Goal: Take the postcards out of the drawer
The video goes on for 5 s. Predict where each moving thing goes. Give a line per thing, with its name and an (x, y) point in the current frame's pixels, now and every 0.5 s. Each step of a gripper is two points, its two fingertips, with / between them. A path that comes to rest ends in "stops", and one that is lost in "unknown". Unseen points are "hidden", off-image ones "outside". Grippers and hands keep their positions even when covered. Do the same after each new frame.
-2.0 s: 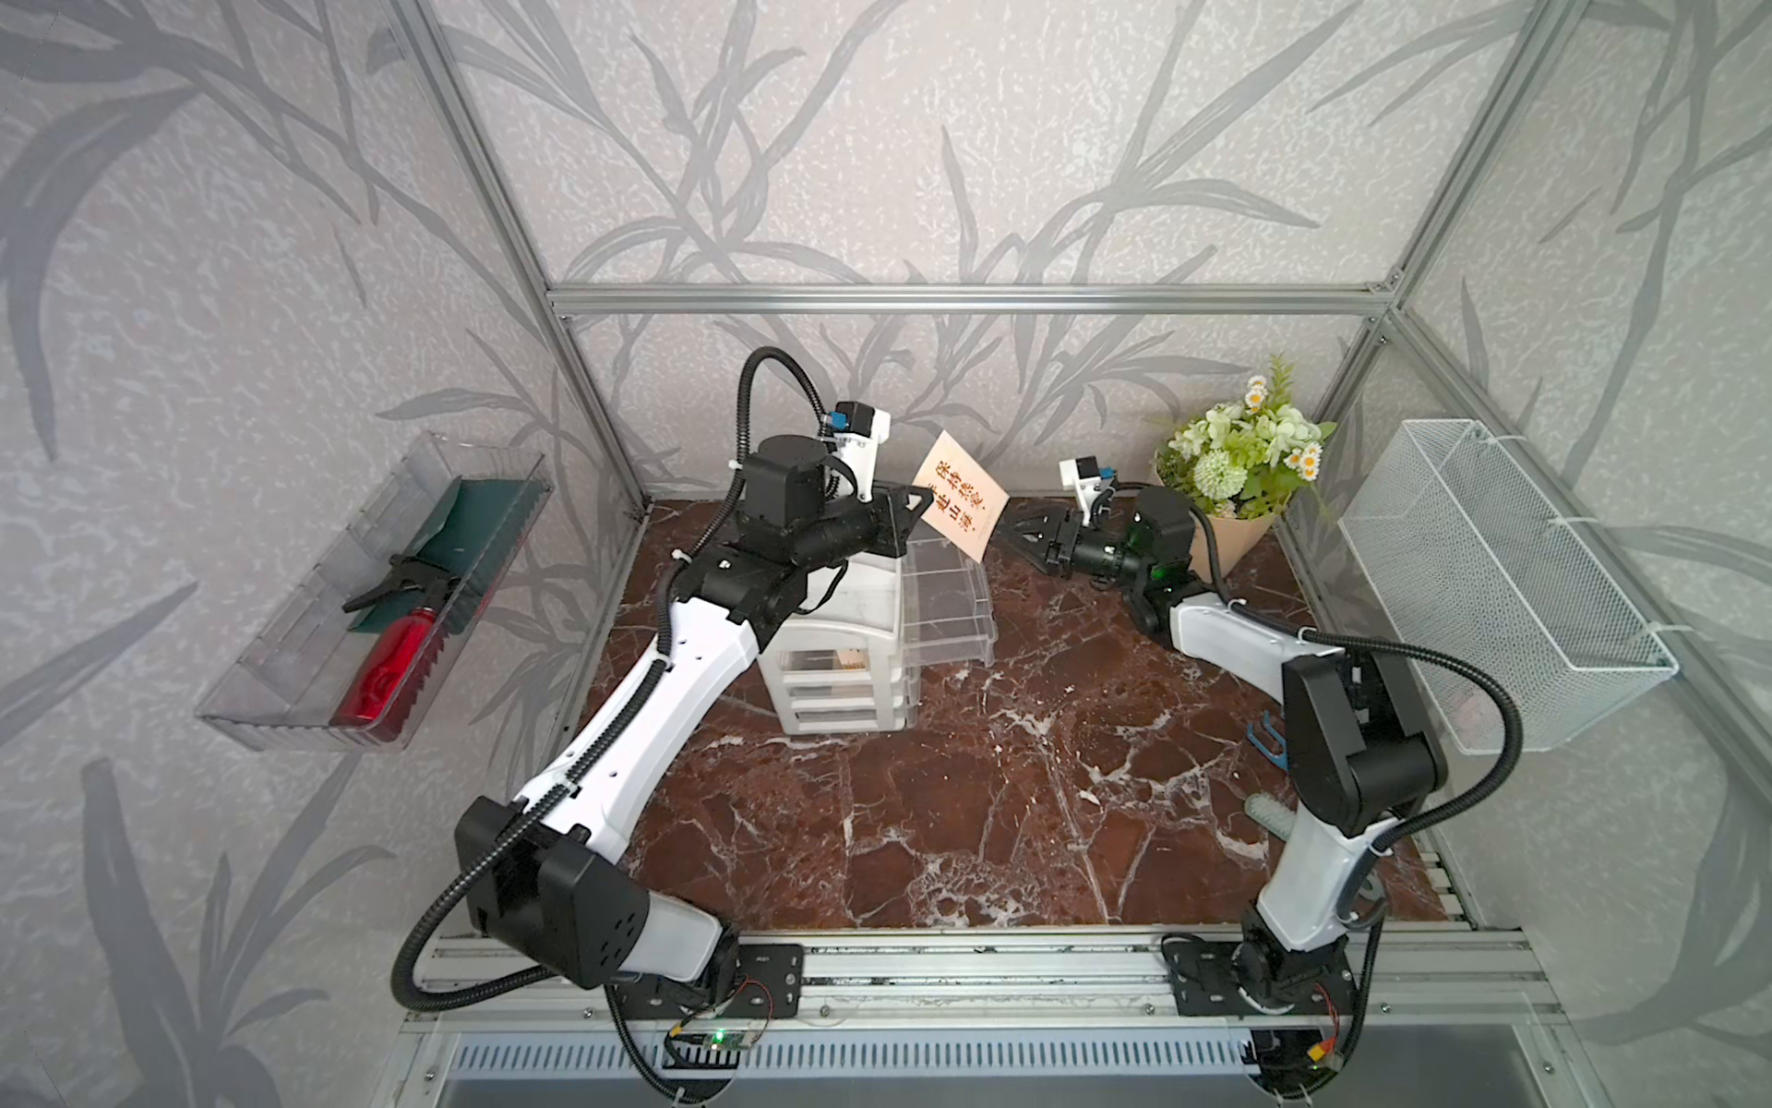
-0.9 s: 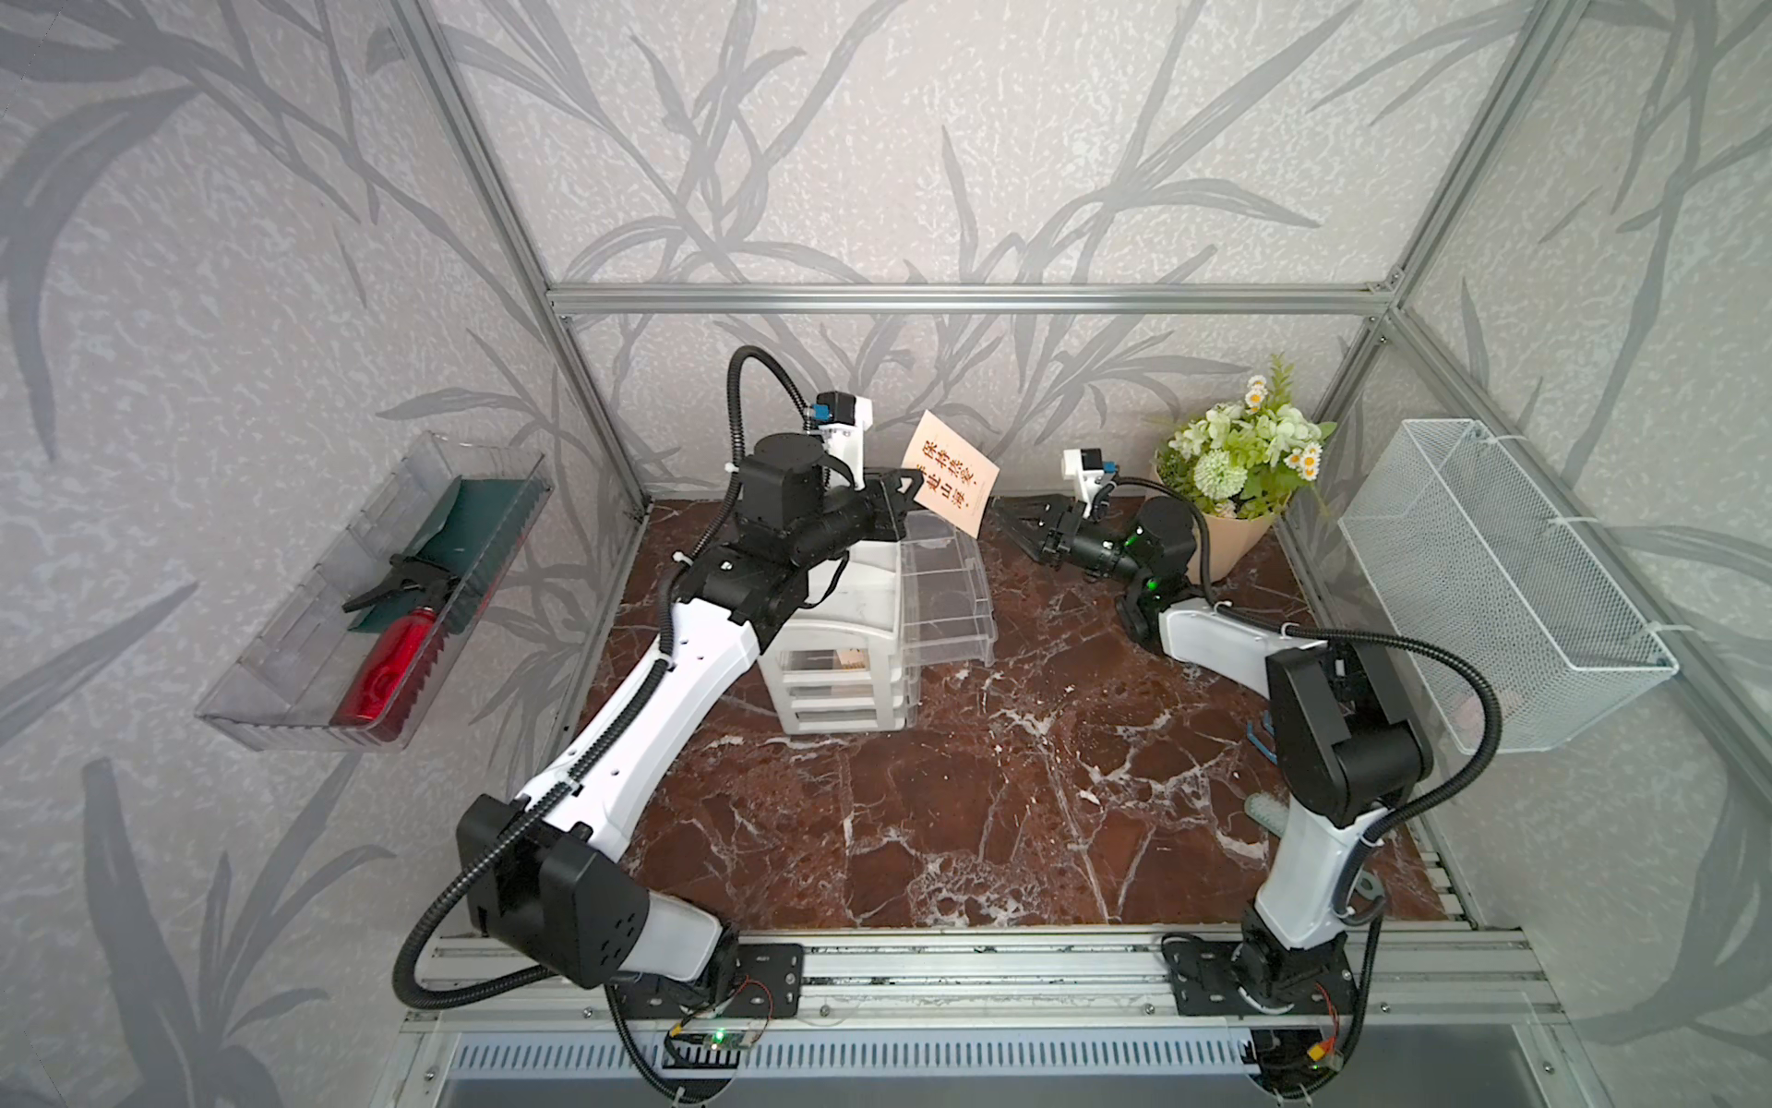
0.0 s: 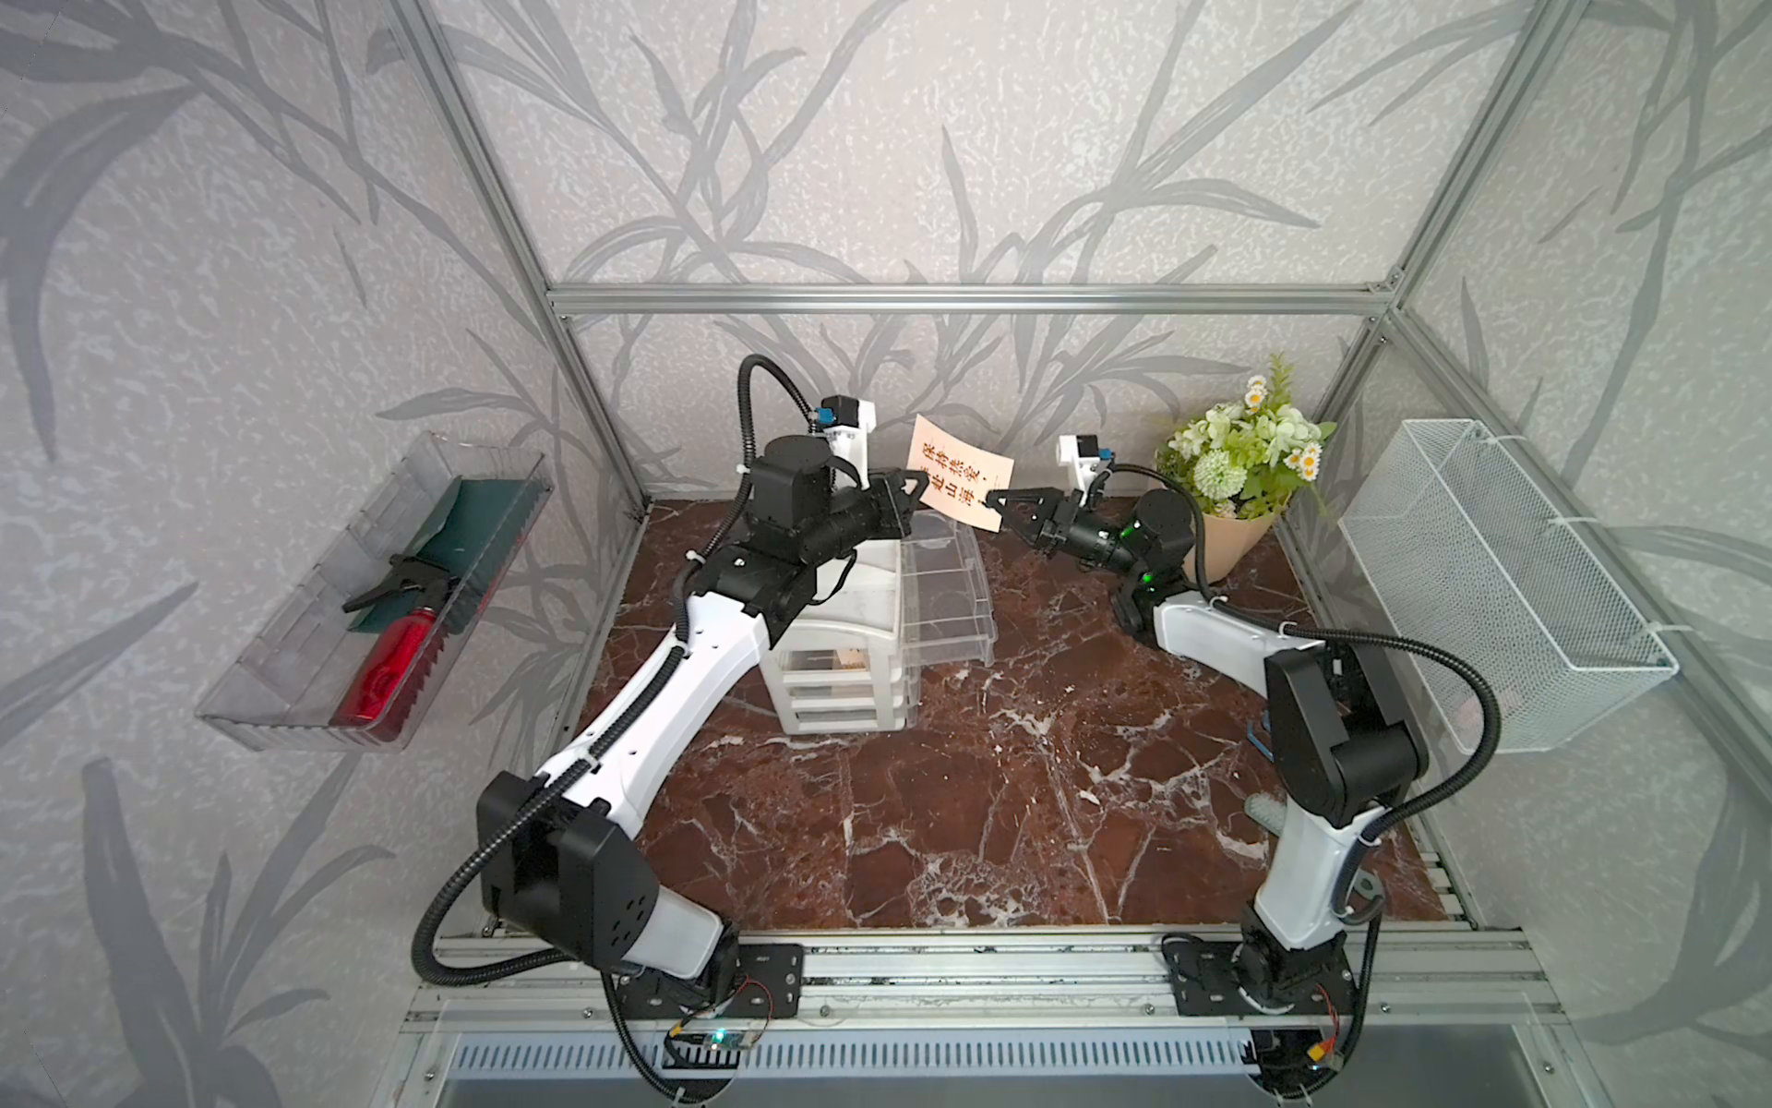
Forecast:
peach postcard with two rows of red characters: (961, 474) (961, 474) (970, 456) (970, 460) (971, 485) (966, 522) (955, 540) (946, 550) stops
robot's left gripper: (925, 478)/(926, 478) (899, 486)/(920, 482) (847, 498)/(871, 492) (798, 522)/(827, 518) (785, 535)/(819, 532) (759, 537)/(807, 532) (750, 544)/(797, 539) (750, 551)/(796, 547) (751, 556)/(794, 553) (736, 547)/(773, 543) (743, 551)/(773, 548)
robot's right gripper: (988, 495)/(988, 495) (1000, 490)/(1000, 491) (1011, 463)/(1011, 464) (1002, 466)/(1002, 467) (998, 485)/(999, 486) (991, 523)/(991, 524) (977, 535)/(981, 538) (977, 542)/(983, 547) (989, 545)/(999, 552) (1000, 551)/(1011, 557) (997, 565)/(1008, 570)

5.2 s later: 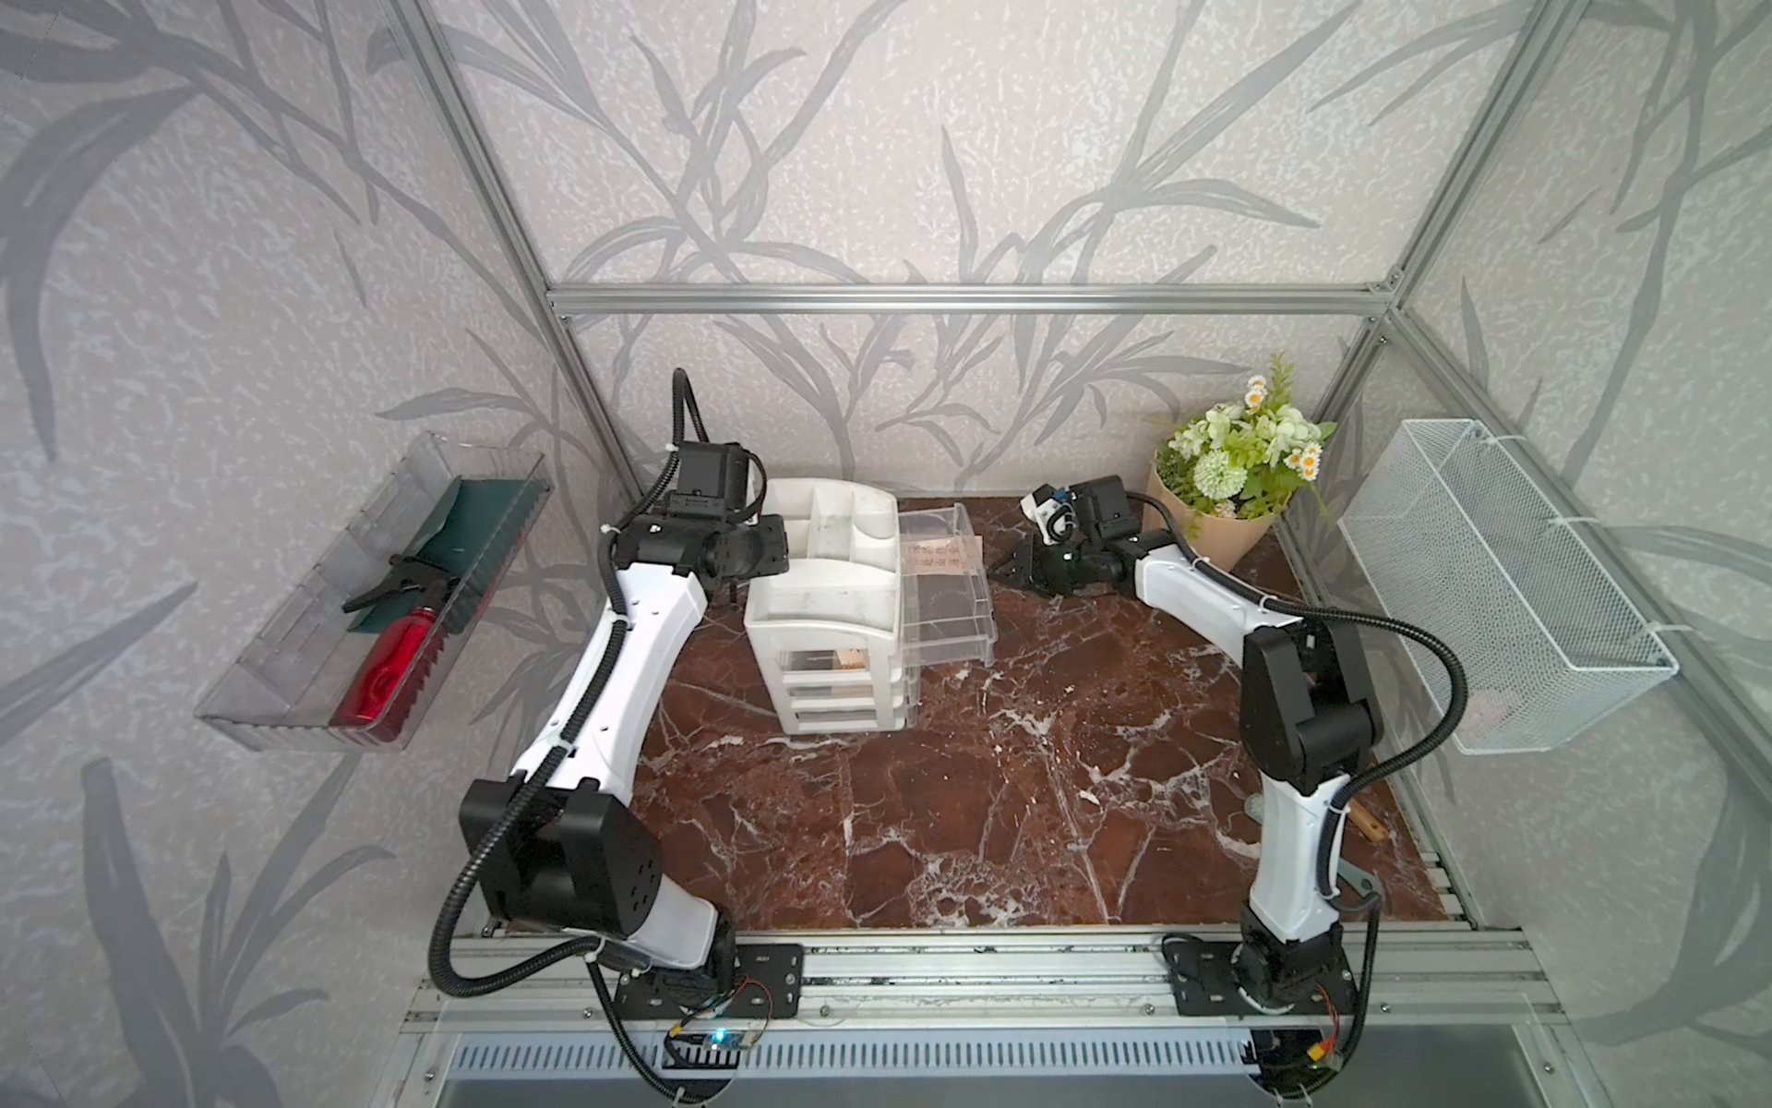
clear plastic drawer: (941, 587) (933, 587) (877, 595) (862, 597) stops
robot's right gripper: (988, 573)/(999, 578) (973, 576)/(985, 580) (935, 594)/(946, 596) (895, 595)/(907, 596) (914, 602)/(926, 605) (929, 601)/(942, 603) (916, 592)/(930, 593) stops

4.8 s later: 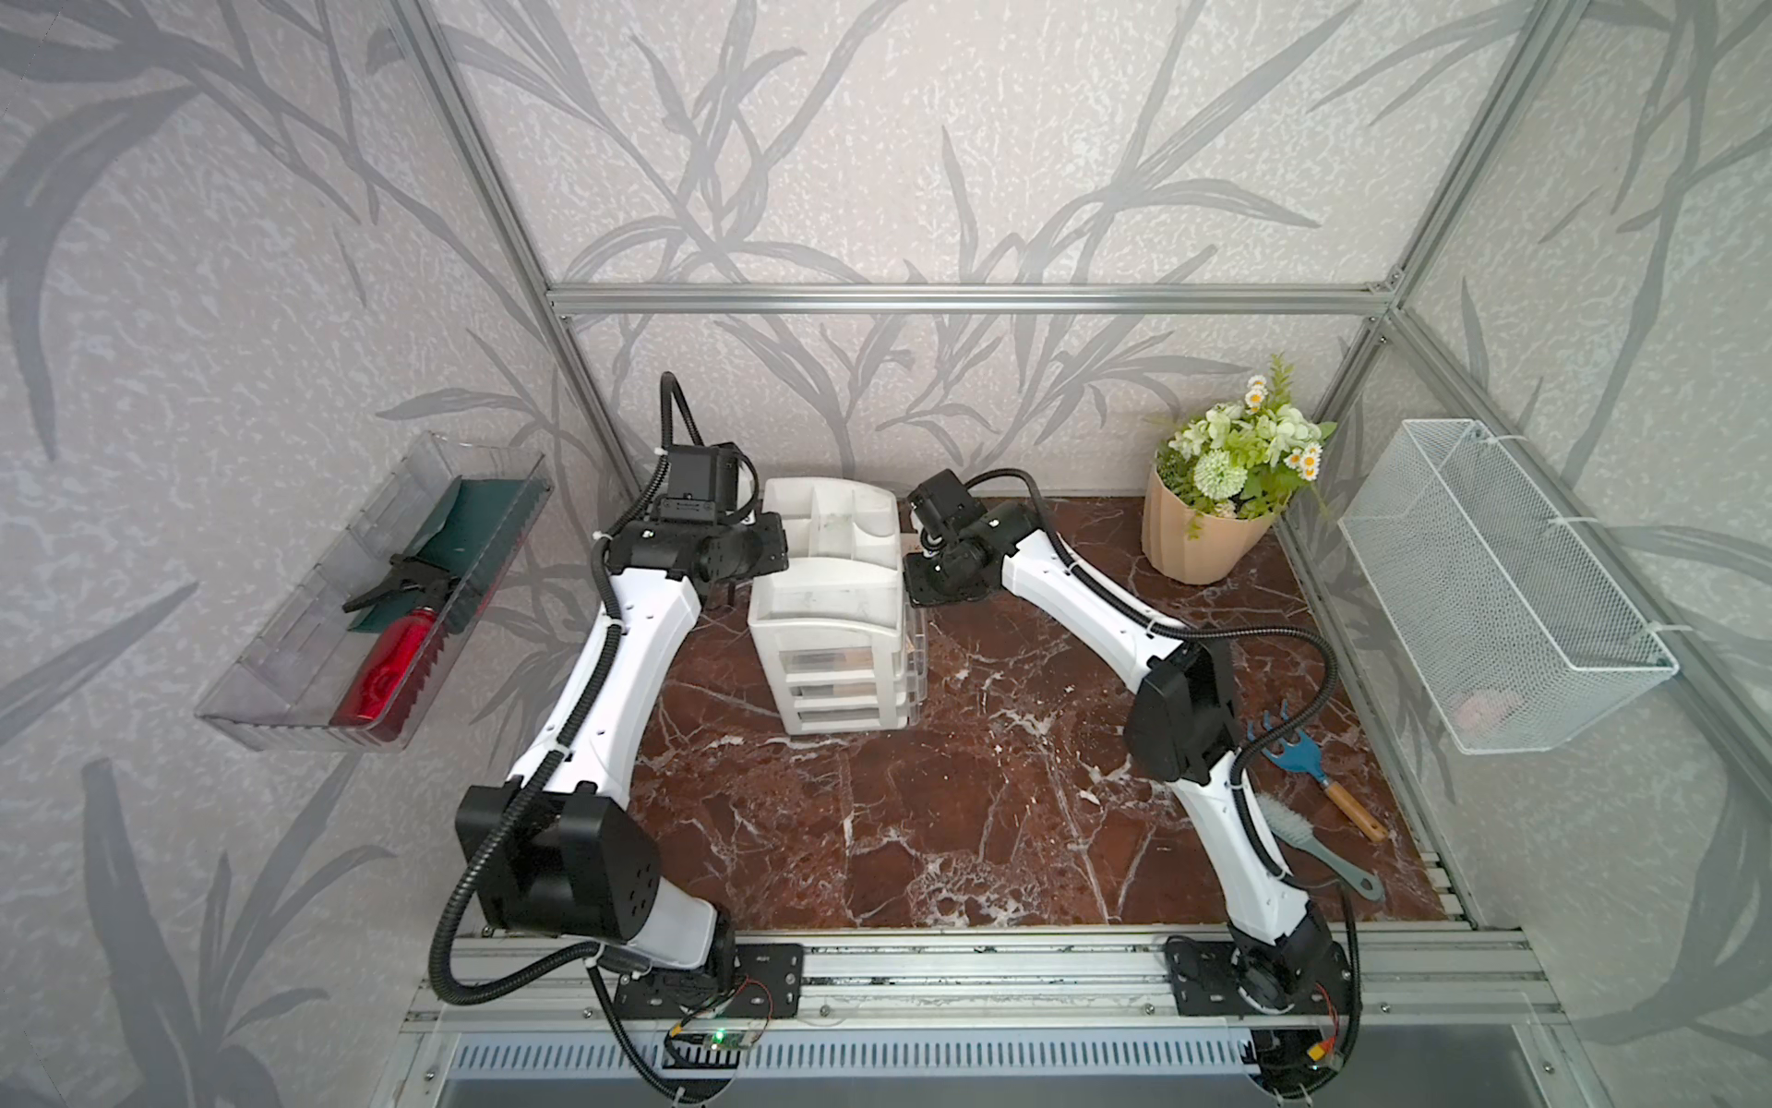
peach postcard with large red characters: (850, 626) (888, 624) (926, 621) stops
clear plastic drawer: (858, 626) (894, 624) (929, 621) (939, 620) stops
robot's right gripper: (915, 596)/(920, 595) (936, 592)/(939, 592) (974, 590)/(978, 590) (994, 591)/(998, 590) (992, 584)/(1005, 584) (950, 579)/(968, 576) (930, 600)/(955, 595) (928, 605)/(960, 598) (932, 608)/(966, 601) (927, 613)/(958, 607) (924, 615)/(946, 613)

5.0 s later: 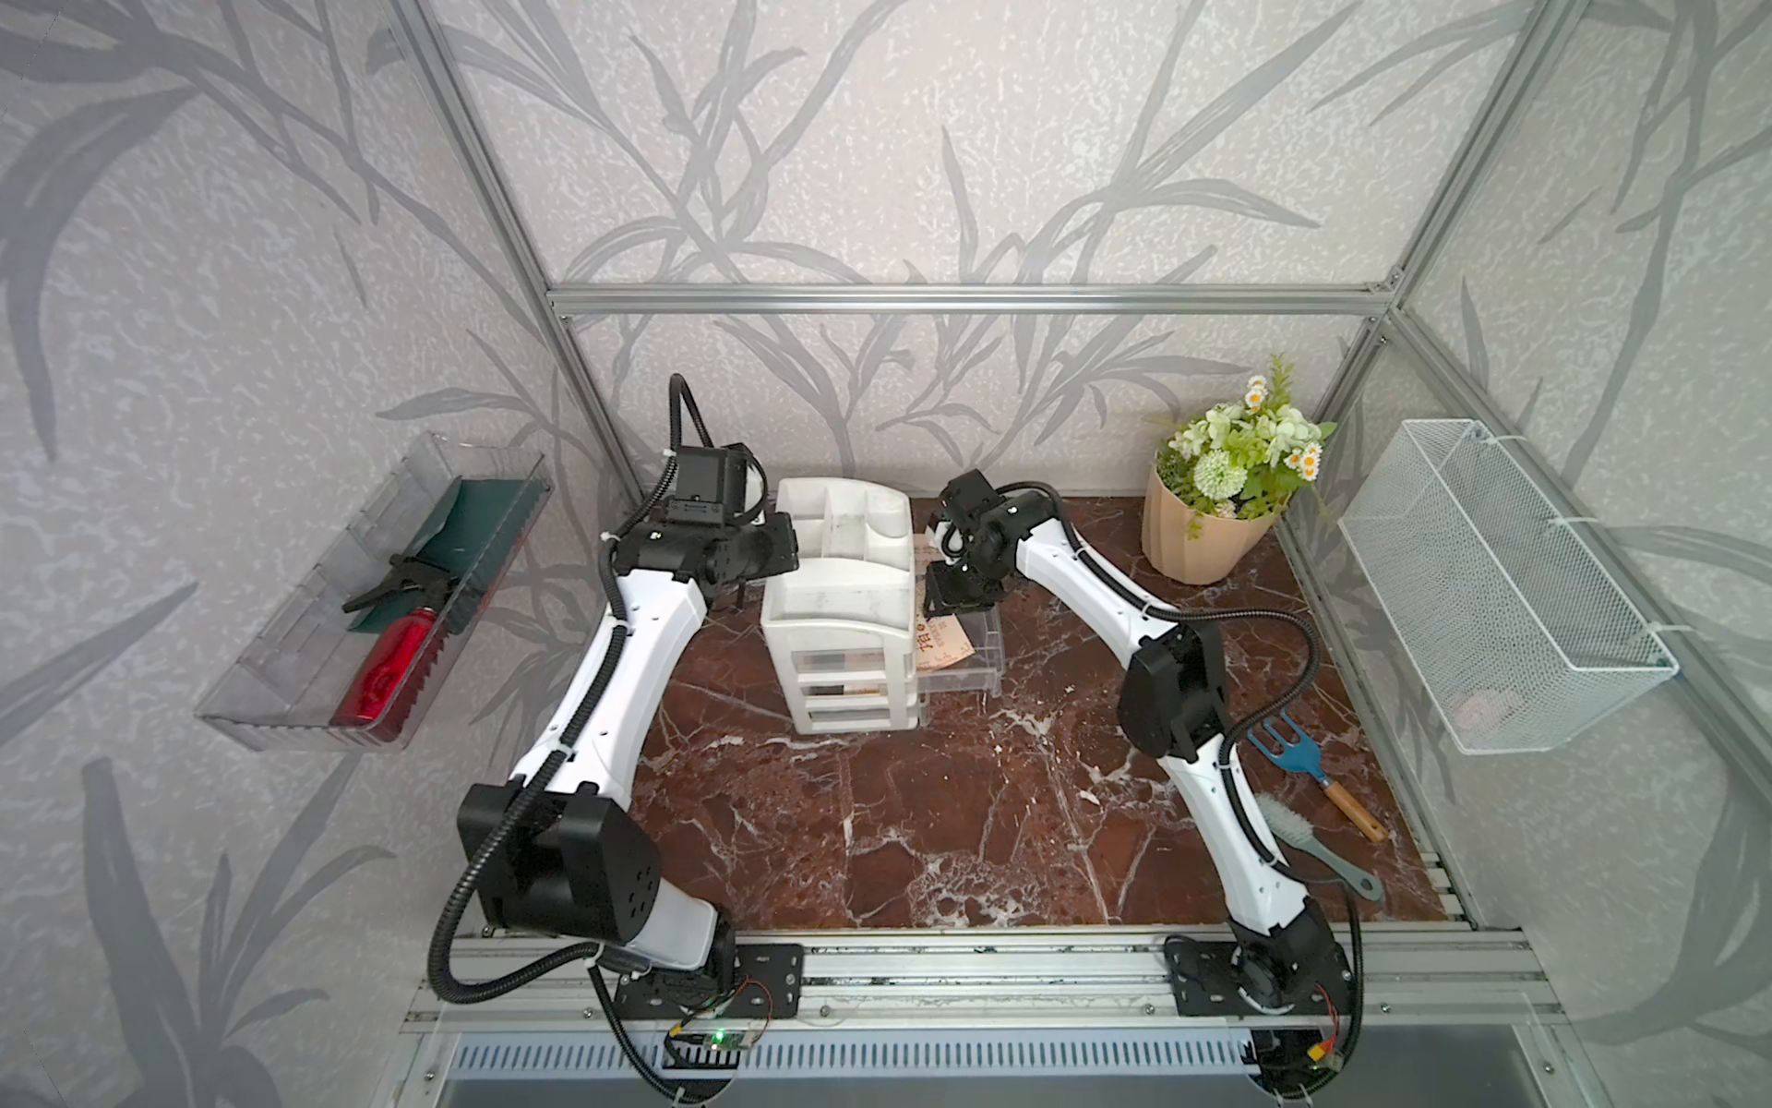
peach postcard with large red characters: (933, 623) (922, 620) (922, 618) (937, 593) (955, 532) (962, 476) (944, 448) (925, 435) stops
robot's left gripper: (777, 546)/(782, 545) (778, 546)/(783, 545) (778, 546)/(783, 545) (772, 539)/(783, 536) (771, 502)/(795, 497) (806, 494)/(830, 486) (847, 485)/(869, 474) (858, 476)/(879, 463) stops
robot's right gripper: (924, 615)/(946, 613) (921, 617)/(932, 617) (918, 612)/(921, 612) (947, 588)/(948, 588) (976, 518)/(977, 518) (985, 463)/(986, 464) (969, 461)/(970, 462) (950, 444)/(951, 445) (937, 454)/(938, 455) stops

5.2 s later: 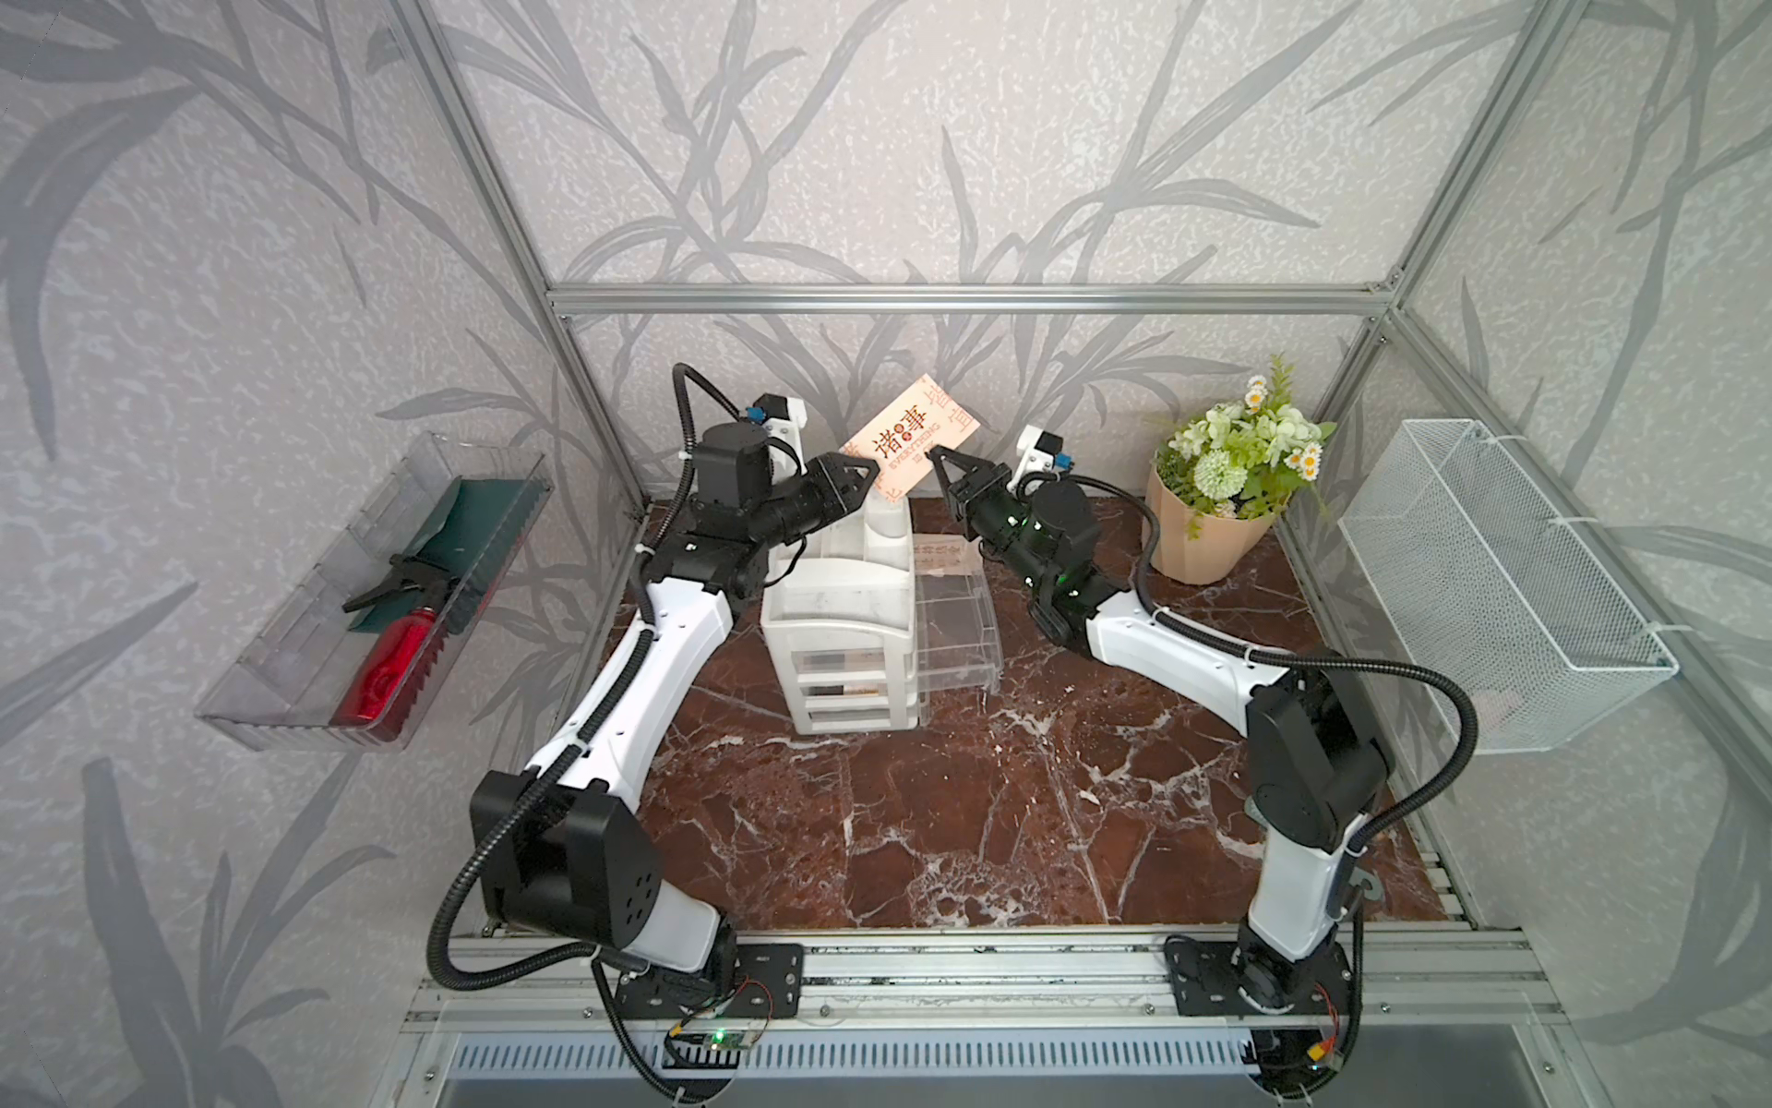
peach postcard with large red characters: (911, 438) (911, 438) (909, 440) (904, 446) (900, 453) (908, 464) (927, 482) (927, 480) (938, 478) (965, 474) (992, 470)
robot's left gripper: (863, 474)/(877, 467) (861, 475)/(878, 465) (860, 476)/(876, 467) (869, 463)/(870, 462) (867, 463)/(868, 463) (870, 468)/(871, 468) (887, 484)/(888, 484) (894, 488)/(894, 487) (894, 483)/(895, 483) (886, 501)/(895, 496) (858, 509)/(873, 504)
robot's right gripper: (933, 450)/(933, 451) (935, 451)/(935, 452) (936, 452)/(936, 453) (928, 461)/(928, 462) (925, 466)/(929, 480) (992, 457)/(1003, 474) (1000, 458)/(1009, 471) (983, 484)/(989, 495) (963, 481)/(965, 487) (965, 474)/(965, 475) (1010, 466)/(1011, 467)

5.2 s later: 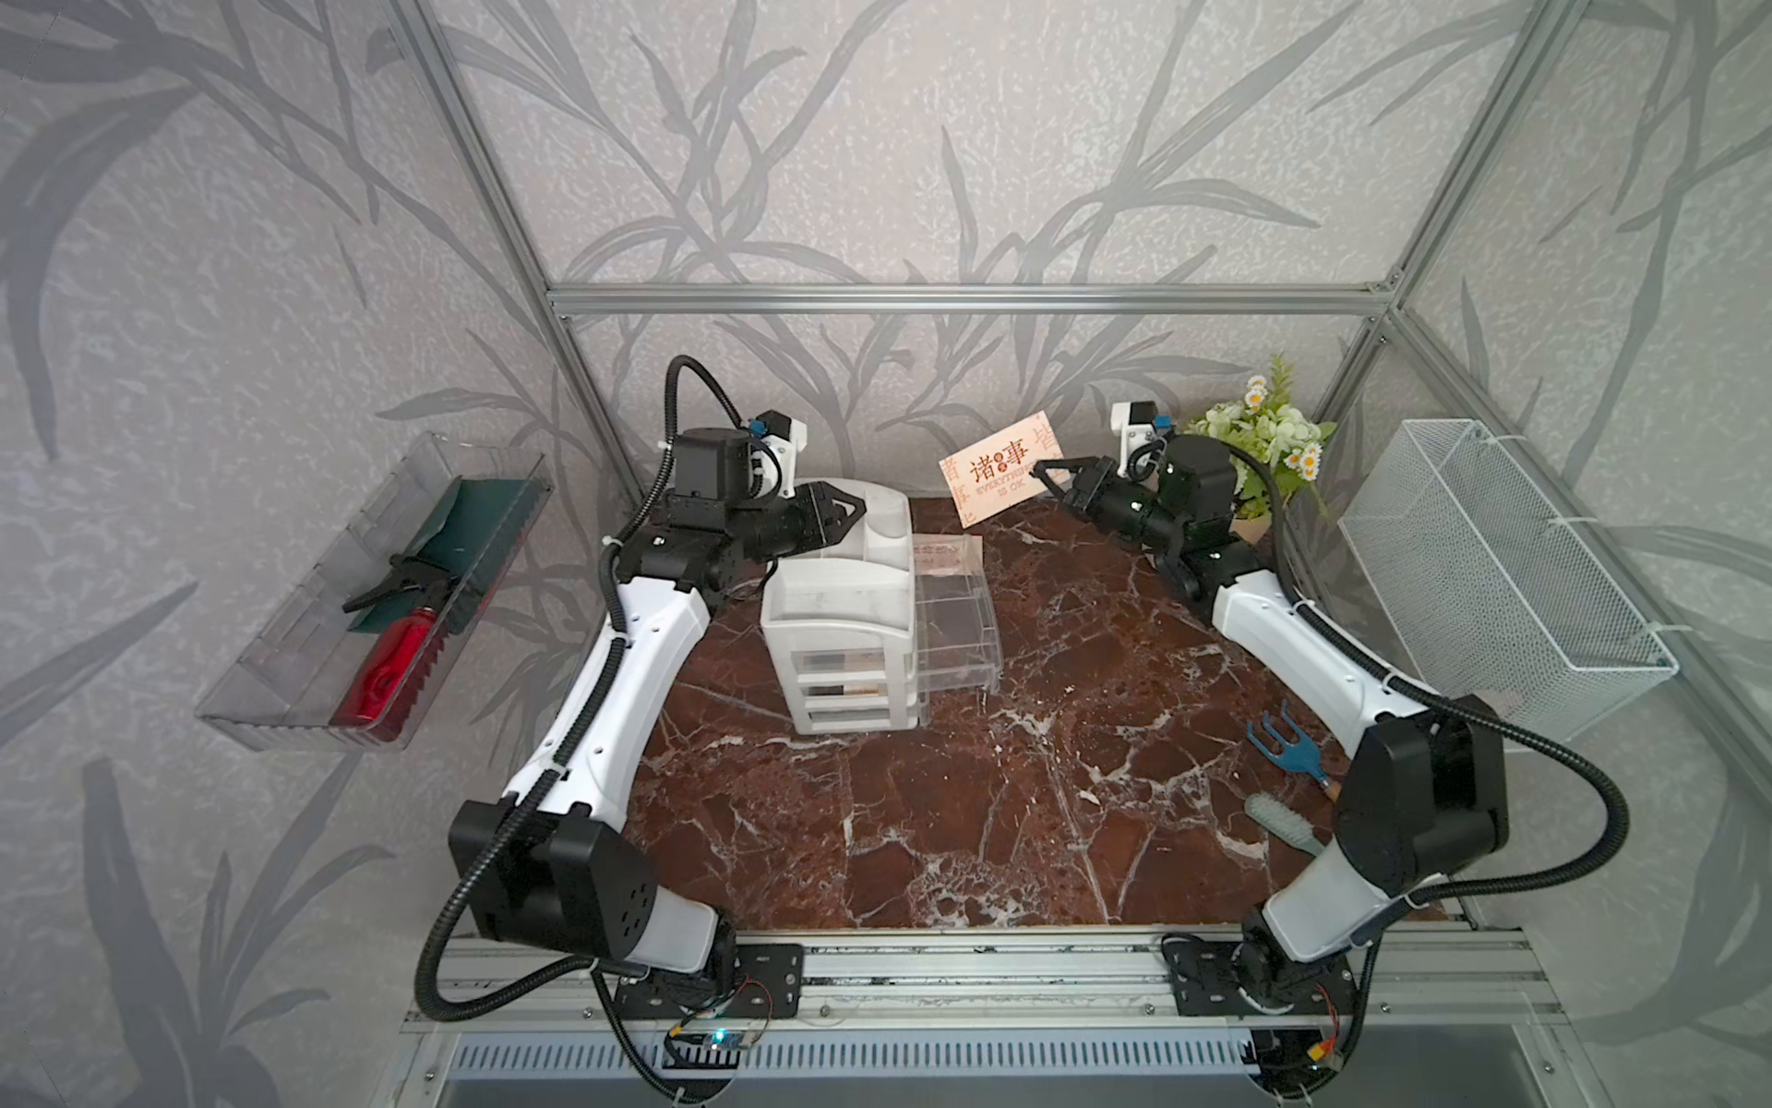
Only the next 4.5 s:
peach postcard with large red characters: (1002, 468) (1025, 494) (1043, 517) (1038, 527) (1032, 536) (1030, 540) (1030, 542) stops
robot's left gripper: (846, 510)/(863, 506) (824, 516)/(844, 512) (806, 526)/(829, 523) (791, 541)/(816, 538) (786, 550)/(812, 547) (782, 554)/(808, 550) stops
robot's right gripper: (1036, 467)/(1036, 467) (1065, 483)/(1066, 484) (1063, 514)/(1064, 515) (1054, 530)/(1055, 531) (1053, 537)/(1054, 538) (1054, 538)/(1056, 539) (1053, 540)/(1058, 545) (1054, 538)/(1066, 550) (1061, 542)/(1078, 557) (1074, 540)/(1092, 556)

